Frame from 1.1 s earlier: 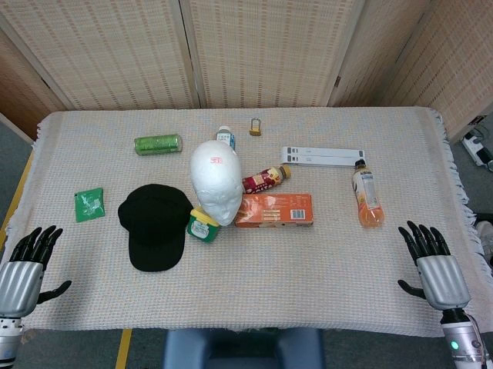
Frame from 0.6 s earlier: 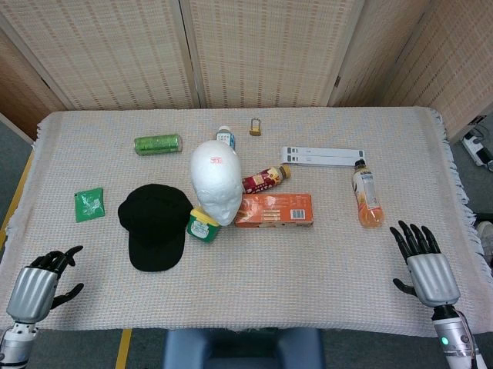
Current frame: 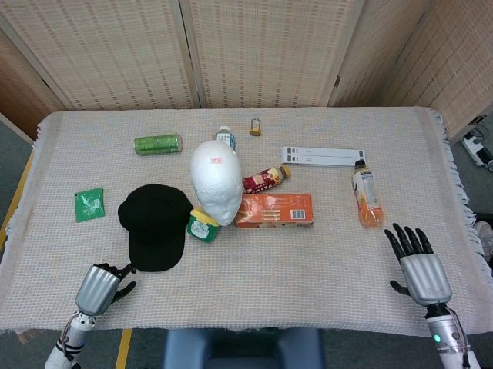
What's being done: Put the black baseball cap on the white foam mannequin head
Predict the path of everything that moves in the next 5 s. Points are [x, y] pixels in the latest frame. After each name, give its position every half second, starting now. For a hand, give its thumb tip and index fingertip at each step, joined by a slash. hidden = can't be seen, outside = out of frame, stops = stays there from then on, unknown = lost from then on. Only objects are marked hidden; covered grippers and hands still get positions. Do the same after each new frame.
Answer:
black baseball cap: [155, 225] [155, 225] [156, 223] [156, 215] [151, 204] [144, 179] [148, 140] [198, 140] [226, 177] [216, 183] [210, 190]
left robot hand: [136, 283]/[135, 268] [148, 276]/[148, 263] [153, 268]/[154, 254] [149, 258]/[150, 244] [141, 242]/[140, 229] [123, 208]/[119, 197] [118, 172]/[115, 164] [167, 176]/[166, 168] [203, 222]/[208, 215] [188, 222]/[195, 211] [167, 227]/[173, 201]
right robot hand: [391, 282]/[385, 230] [392, 282]/[388, 229] [393, 282]/[391, 228] [395, 282]/[393, 228] [394, 284]/[391, 230] [391, 288]/[387, 234] [393, 286]/[389, 232] [397, 282]/[397, 227] [401, 281]/[402, 226] [398, 285]/[396, 230] [396, 286]/[393, 232]

